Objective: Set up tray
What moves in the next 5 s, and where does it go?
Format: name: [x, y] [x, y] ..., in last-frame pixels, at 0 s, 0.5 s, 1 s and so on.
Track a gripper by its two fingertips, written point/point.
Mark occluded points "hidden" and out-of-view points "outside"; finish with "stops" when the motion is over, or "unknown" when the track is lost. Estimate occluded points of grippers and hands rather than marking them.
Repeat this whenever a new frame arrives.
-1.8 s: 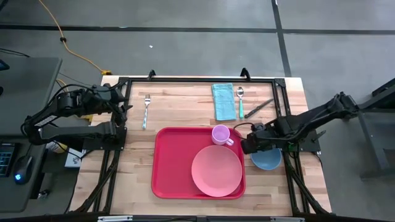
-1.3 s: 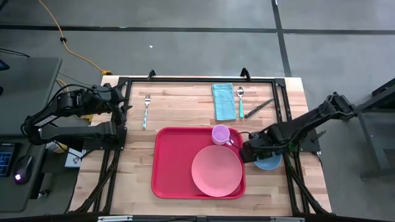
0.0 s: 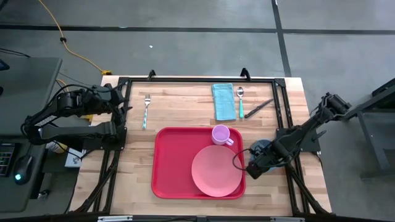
blue bowl: [266, 155] [266, 155] [274, 162] [259, 163] [242, 161] [235, 161] [230, 166] [226, 171] [225, 173] [215, 169] [215, 169]
pink plate: [217, 171] [217, 171] [217, 171] [217, 171] [217, 171] [217, 171] [217, 171] [217, 171] [214, 170] [204, 168] [204, 168]
robot's right gripper: [256, 168]/[262, 163] [256, 172]/[261, 166] [260, 171]/[261, 171] [253, 173]/[253, 173] [229, 164]/[229, 164] [218, 167]/[218, 167] [214, 171]/[214, 171] [216, 182]/[216, 182] [211, 183]/[211, 183] [202, 182]/[203, 181] [205, 185]/[208, 181]

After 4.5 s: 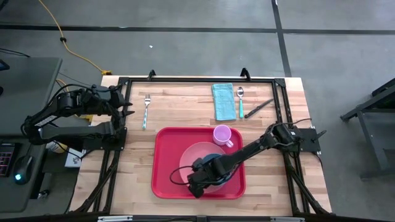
robot's left gripper: [132, 104]/[134, 112] [132, 104]/[134, 112] [132, 104]/[134, 112] [132, 104]/[134, 112] [133, 106]/[135, 114] [136, 121]/[135, 128] [148, 130]/[147, 137] [156, 135]/[155, 140] [161, 140]/[161, 140] [170, 148]/[170, 148] [179, 157]/[179, 157]
robot's right gripper: [202, 182]/[203, 181] [205, 185]/[208, 181] [203, 182]/[207, 178] [192, 170]/[192, 170] [174, 169]/[174, 169] [176, 164]/[176, 164] [223, 108]/[223, 108] [253, 80]/[253, 80] [253, 84]/[253, 84] [262, 80]/[262, 80] [264, 81]/[264, 81]

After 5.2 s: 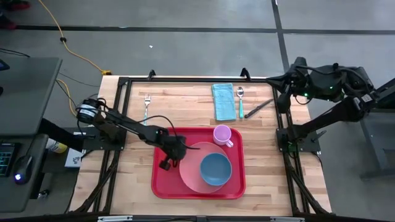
blue bowl: [215, 169] [220, 171] [222, 171] [223, 171] [226, 172] [229, 173] stops
pink plate: [204, 168] [208, 169] [210, 170] [210, 170] [214, 171] [217, 171] stops
robot's left gripper: [181, 159]/[181, 159] [188, 158]/[188, 158] [181, 157]/[181, 157] [181, 158]/[181, 158] [189, 160]/[189, 160] [193, 159]/[193, 159] [190, 135]/[190, 135] [163, 79]/[164, 80] [155, 80]/[157, 82] [144, 77]/[144, 78] [142, 81]/[143, 82]
robot's right gripper: [266, 81]/[266, 81] [274, 81]/[274, 81] [276, 83]/[276, 83] [276, 83]/[276, 83] [276, 83]/[276, 83] [276, 84]/[276, 84] [275, 85]/[275, 85] [275, 80]/[275, 80] [273, 72]/[273, 72] [254, 71]/[254, 71] [241, 77]/[241, 77]

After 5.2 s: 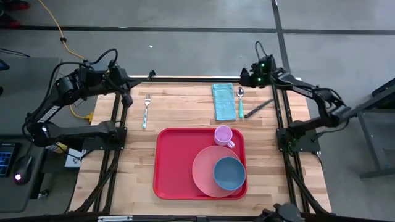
robot's right gripper: [238, 81]/[238, 81] [233, 86]/[234, 86] [228, 79]/[229, 79] [232, 79]/[234, 79] [234, 83]/[236, 82] [234, 81]/[239, 78] [231, 83]/[237, 82] [229, 84]/[235, 83] [227, 86]/[233, 86] [226, 86]/[232, 86] [224, 89]/[229, 89]

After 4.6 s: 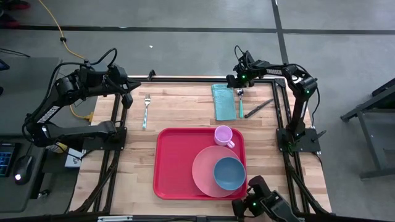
light blue napkin: [224, 102] [223, 102] [223, 102] [222, 103] [221, 104] [222, 99] [225, 88] [225, 81] [217, 83] [208, 103] [194, 125]
robot's right gripper: [226, 86]/[232, 86] [223, 89]/[228, 89] [222, 89]/[227, 90] [224, 90]/[226, 90] [224, 91]/[224, 91] [224, 85]/[224, 85] [225, 75]/[225, 75] [225, 72]/[225, 72] [219, 74]/[219, 74] [211, 94]/[211, 94] [204, 123]/[204, 123]

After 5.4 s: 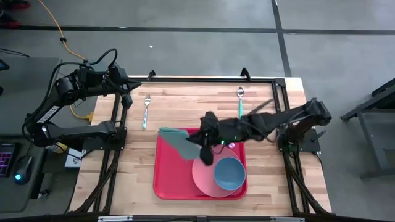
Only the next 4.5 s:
light blue napkin: [183, 143] [174, 154] [170, 166] [167, 174] [169, 175] [174, 172] [176, 169] [177, 166] stops
robot's right gripper: [187, 139]/[187, 139] [177, 153]/[177, 153] [172, 167]/[172, 167] [165, 175]/[165, 175] [165, 170]/[165, 170] [173, 163]/[173, 163] [177, 153]/[177, 153] [181, 152]/[181, 152] stops

